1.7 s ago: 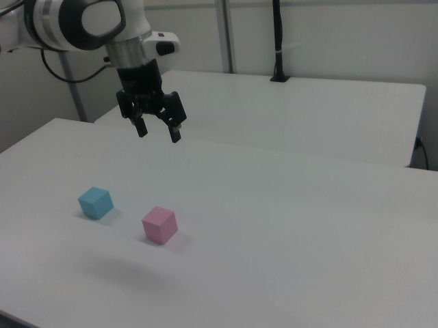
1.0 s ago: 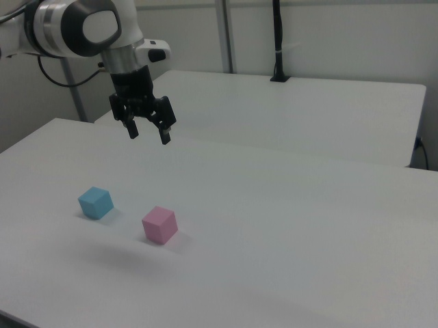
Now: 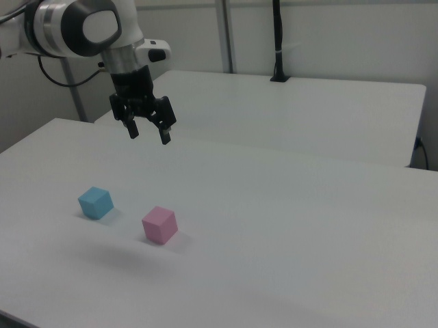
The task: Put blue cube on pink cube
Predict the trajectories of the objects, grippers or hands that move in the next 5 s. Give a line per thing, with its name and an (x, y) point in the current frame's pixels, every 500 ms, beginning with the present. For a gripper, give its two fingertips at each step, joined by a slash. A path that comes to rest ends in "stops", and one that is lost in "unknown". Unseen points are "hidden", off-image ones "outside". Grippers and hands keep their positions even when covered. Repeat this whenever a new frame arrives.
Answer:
blue cube: (96, 203) (96, 203) (96, 203) (96, 203) (96, 203) (96, 203) (96, 203) (96, 203) (96, 203) (104, 188) (113, 171)
gripper: (167, 143)/(137, 138) (166, 143)/(137, 138) (167, 143)/(138, 138) (167, 142)/(138, 137) (157, 143)/(129, 135) (133, 153)/(107, 146) (119, 170)/(96, 162) (101, 191)/(80, 183) (102, 206)/(83, 198) (100, 206)/(88, 202) (100, 191)/(88, 188)

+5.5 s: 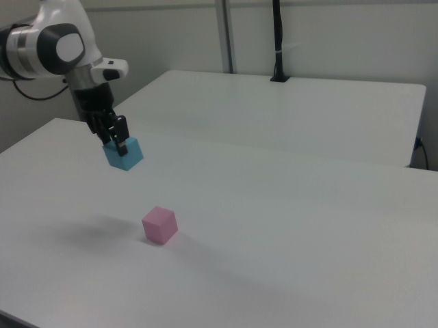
blue cube: (123, 152) (132, 167) (141, 182) (149, 195) (157, 206) stops
gripper: (124, 154)/(112, 150) (145, 158)/(132, 153) (143, 179)/(131, 174) (152, 200)/(139, 195) (159, 209)/(146, 204) (160, 210)/(147, 206) (162, 208)/(143, 202) (162, 188)/(141, 181) (157, 152)/(136, 143) (166, 135)/(139, 130) unknown

